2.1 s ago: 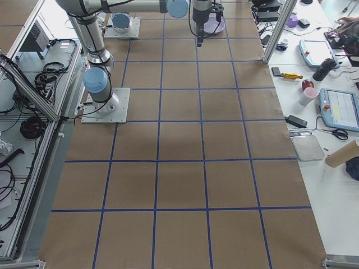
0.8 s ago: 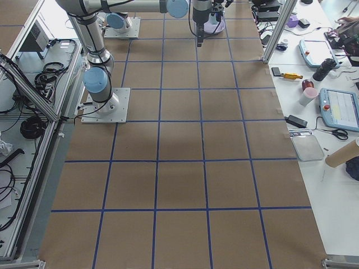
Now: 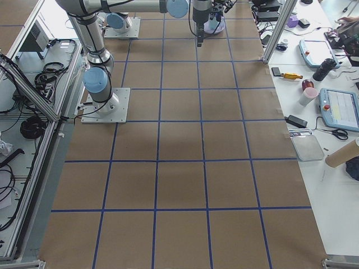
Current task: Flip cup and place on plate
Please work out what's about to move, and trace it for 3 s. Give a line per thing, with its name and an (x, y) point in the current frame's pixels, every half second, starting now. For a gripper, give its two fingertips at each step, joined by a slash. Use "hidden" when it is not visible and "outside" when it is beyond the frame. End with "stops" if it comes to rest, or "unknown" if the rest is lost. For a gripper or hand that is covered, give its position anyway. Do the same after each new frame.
right gripper: (209, 20)/(217, 21) (209, 12)/(218, 13) (209, 7)/(218, 8) outside outside outside outside

